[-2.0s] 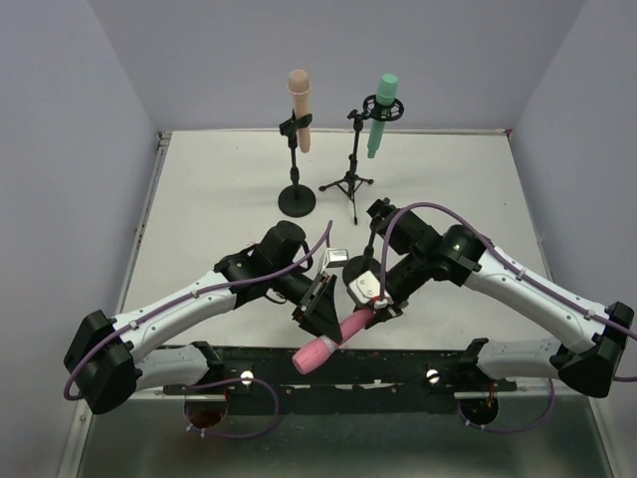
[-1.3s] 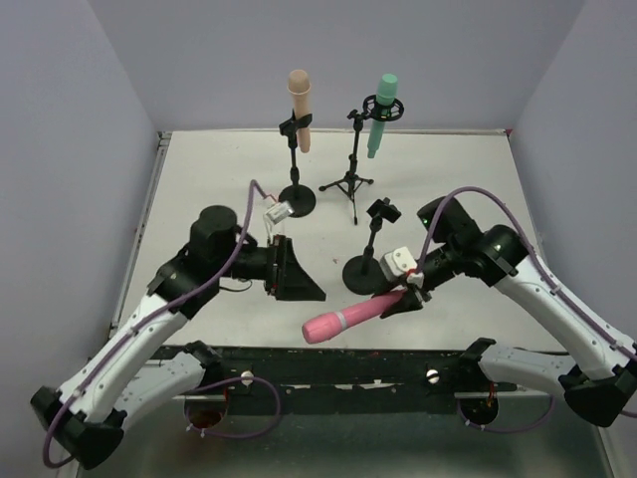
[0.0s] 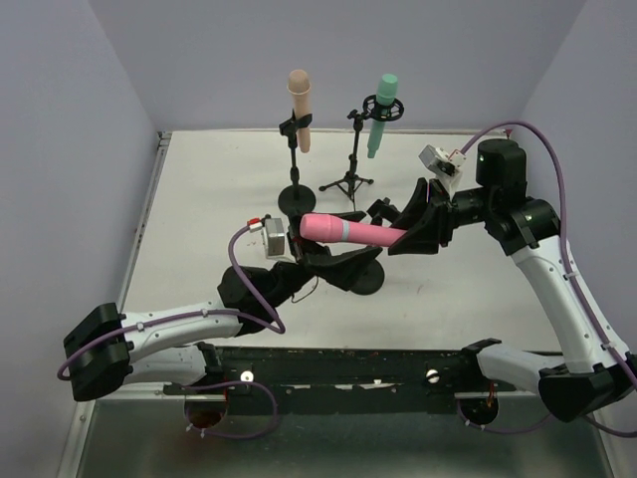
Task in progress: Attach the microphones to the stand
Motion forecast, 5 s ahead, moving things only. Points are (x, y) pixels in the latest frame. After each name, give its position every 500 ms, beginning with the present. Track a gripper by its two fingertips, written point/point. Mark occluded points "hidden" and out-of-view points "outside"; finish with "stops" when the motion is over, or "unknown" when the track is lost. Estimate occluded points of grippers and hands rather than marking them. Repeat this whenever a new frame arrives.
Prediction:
pink microphone: (353, 232) (341, 235) (329, 239) (309, 244) (294, 254) (300, 268) (300, 272) (303, 272) (307, 271) (310, 271) (312, 269)
robot's left gripper: (364, 212)/(380, 244) (359, 208)/(371, 226) (361, 206)/(372, 221) (316, 215)/(325, 233) (310, 237)/(320, 257) (317, 252)/(324, 273) (316, 256)/(324, 277) (318, 257)/(326, 277) (324, 255)/(331, 276) (326, 257)/(333, 278) (329, 257)/(335, 277)
robot's right gripper: (388, 248)/(383, 236) (388, 247)/(383, 234) (391, 256)/(379, 231) (397, 241)/(394, 205) (395, 240)/(396, 200) (388, 243)/(386, 206) (391, 252)/(392, 217) (393, 252)/(394, 218) (399, 239)/(404, 205) (398, 239)/(394, 204) (391, 243)/(384, 209)

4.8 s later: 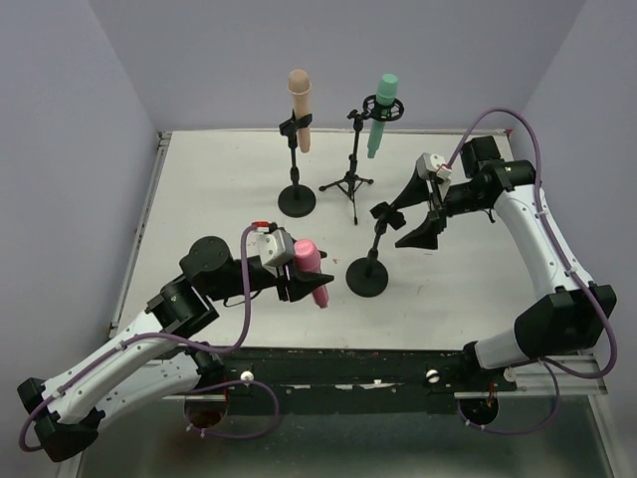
pink microphone: (312, 270) (313, 267) (324, 233) (354, 217) (383, 200) (395, 207) (397, 210) stops
robot's left gripper: (328, 256)/(334, 277) (329, 255)/(336, 276) (341, 219)/(349, 242) (373, 185)/(379, 207) (397, 183)/(403, 204) (404, 197)/(409, 217) (405, 199)/(410, 219) (408, 203)/(413, 223) (409, 204)/(414, 224) (412, 204)/(418, 223) (403, 196)/(416, 225)
robot's right gripper: (395, 244)/(388, 209) (389, 239)/(383, 213) (388, 235)/(386, 221) (389, 237)/(386, 223) (390, 239)/(387, 225) (390, 241)/(388, 226) (391, 241)/(389, 226) (391, 242)/(389, 227) (391, 244)/(388, 225) (395, 250)/(390, 218) (398, 251)/(393, 216)

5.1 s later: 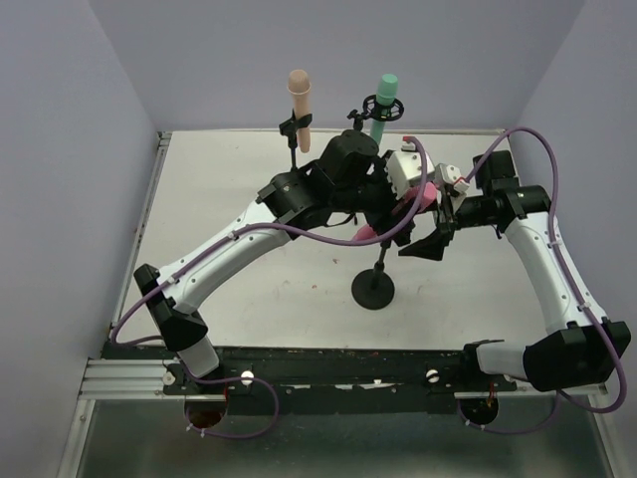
robot's left gripper: (402, 196)/(415, 225) (399, 197)/(411, 232) (395, 200)/(401, 239) (405, 205)/(405, 238) (408, 203)/(409, 231) (408, 207)/(410, 224) (410, 206)/(412, 222) (409, 205)/(414, 231) (384, 203)/(395, 244) (318, 251)/(337, 282) (309, 264)/(329, 287)
robot's right gripper: (398, 252)/(393, 216) (397, 254)/(392, 219) (398, 261)/(395, 223) (396, 253)/(394, 218) (396, 246)/(395, 223) (396, 244)/(395, 226) (397, 244)/(396, 227) (398, 252)/(395, 219) (400, 269)/(396, 232) (397, 279)/(394, 245) (383, 268)/(381, 240)

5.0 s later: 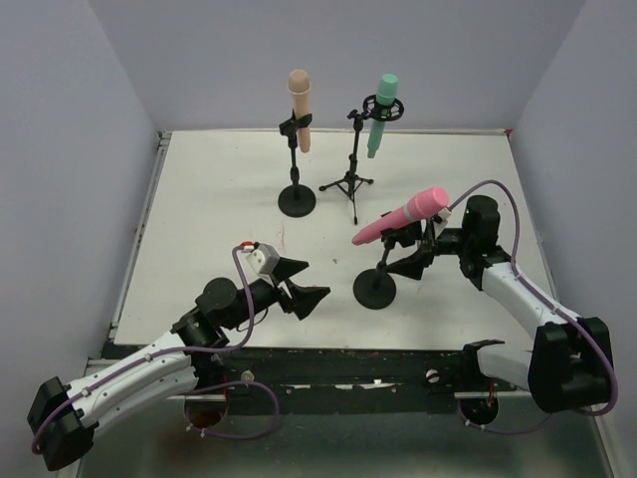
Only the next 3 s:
pink microphone: (403, 215) (400, 203) (440, 149) (451, 120) (452, 107) stops
black round-base microphone stand: (382, 268) (381, 269) (414, 215) (422, 183) (423, 169) stops
robot's left gripper: (309, 264)/(329, 287) (308, 263)/(328, 286) (300, 262)/(320, 286) (295, 260)/(317, 283) (292, 258)/(316, 280) (286, 258)/(310, 281) (254, 224)/(285, 237)
robot's right gripper: (383, 268)/(381, 239) (378, 254)/(377, 251) (412, 201)/(413, 198) (423, 164)/(425, 162) (421, 154)/(428, 149) (416, 164)/(437, 146) (435, 179)/(462, 164)

